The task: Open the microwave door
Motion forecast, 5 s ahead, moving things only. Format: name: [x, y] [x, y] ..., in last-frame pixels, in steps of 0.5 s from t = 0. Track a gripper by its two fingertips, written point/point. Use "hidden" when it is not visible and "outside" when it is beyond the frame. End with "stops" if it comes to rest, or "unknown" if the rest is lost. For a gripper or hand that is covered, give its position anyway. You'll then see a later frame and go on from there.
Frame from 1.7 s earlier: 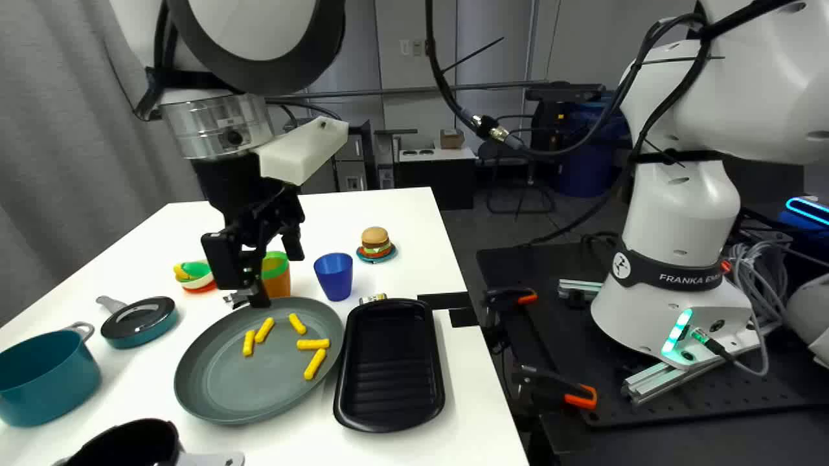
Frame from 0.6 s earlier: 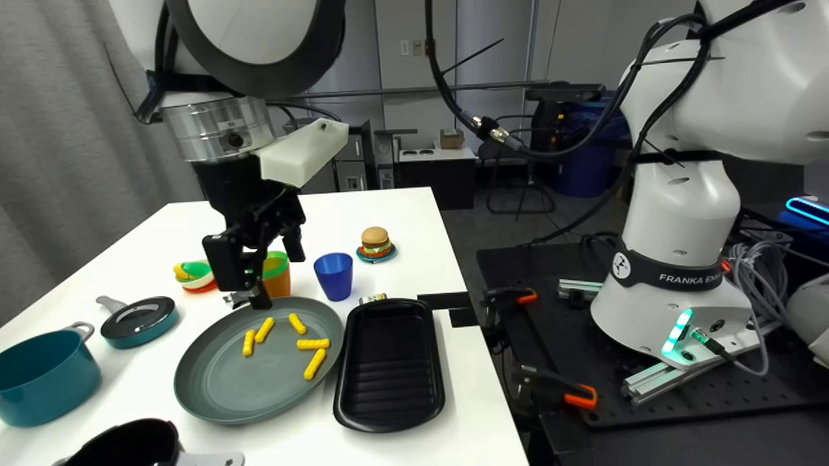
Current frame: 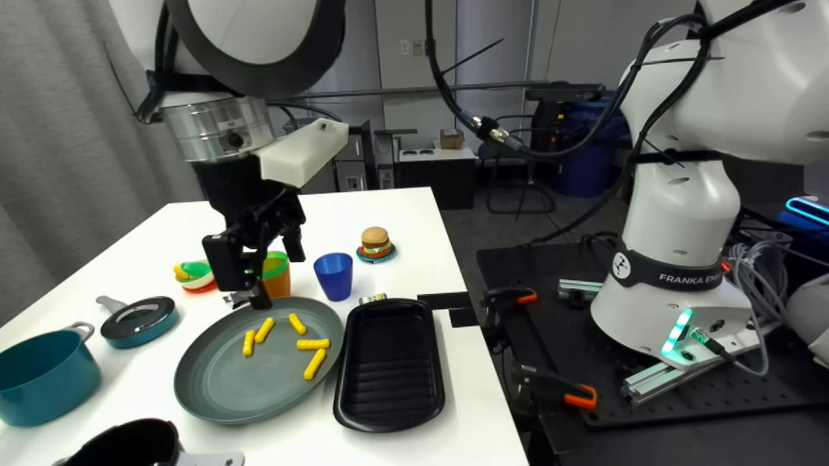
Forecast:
gripper: [296, 261]/[265, 305] [296, 261]/[265, 305] [296, 261]/[265, 305] [296, 261]/[265, 305] [297, 263]/[266, 307] [274, 264]/[239, 308] [232, 283]/[189, 336] [194, 307]/[143, 371] [167, 328]/[108, 401] [143, 349]/[77, 436] [121, 363]/[49, 461]

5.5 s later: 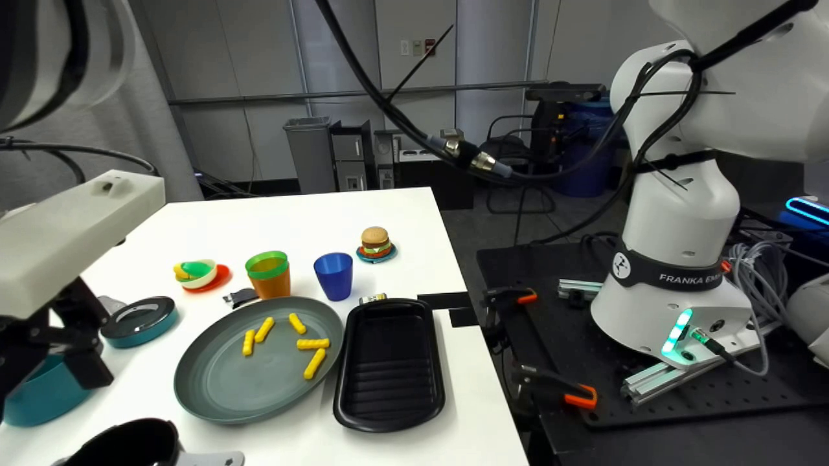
gripper: [96, 386]/outside [61, 421]/outside [46, 431]/outside [45, 432]/outside [48, 434]/outside [53, 437]/outside [52, 452]/outside [48, 463]/outside [35, 464]/outside [28, 465]/outside outside

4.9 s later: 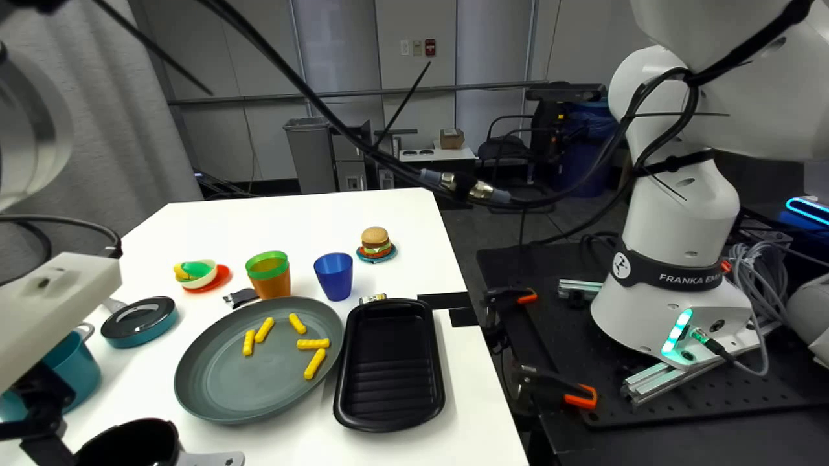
gripper: outside [81, 460]/outside [106, 434]/outside [139, 409]/outside [148, 404]/outside [159, 400]/outside [169, 398]/outside [171, 397]/outside [173, 397]/outside [172, 397]/outside [164, 400]/outside

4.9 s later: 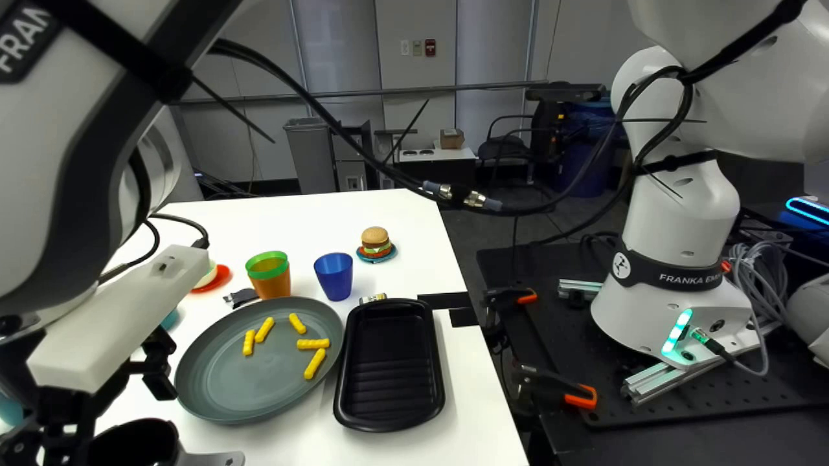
gripper: [166, 399]/outside [151, 404]/outside [125, 416]/outside [109, 428]/outside [95, 444]/outside [83, 452]/outside [79, 453]/outside [74, 456]/outside [55, 463]/outside [54, 463]/outside [84, 449]/outside

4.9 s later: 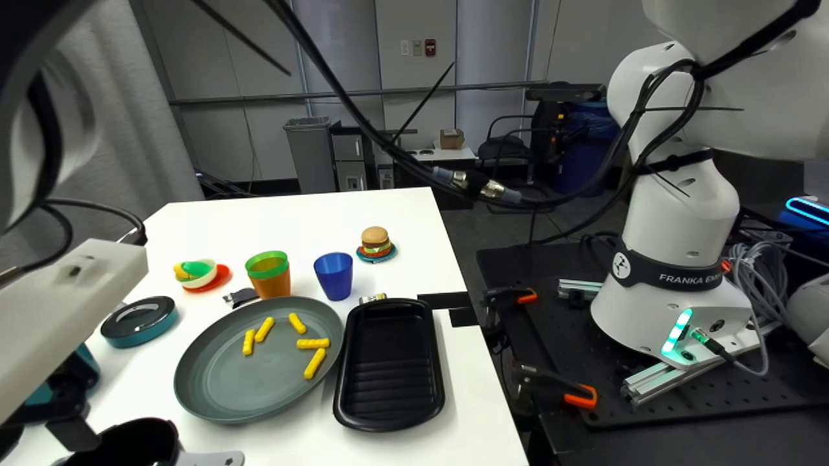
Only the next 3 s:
gripper: [82, 450]/outside [92, 444]/outside [106, 433]/outside [129, 418]/outside [158, 405]/outside [174, 402]/outside [186, 403]/outside

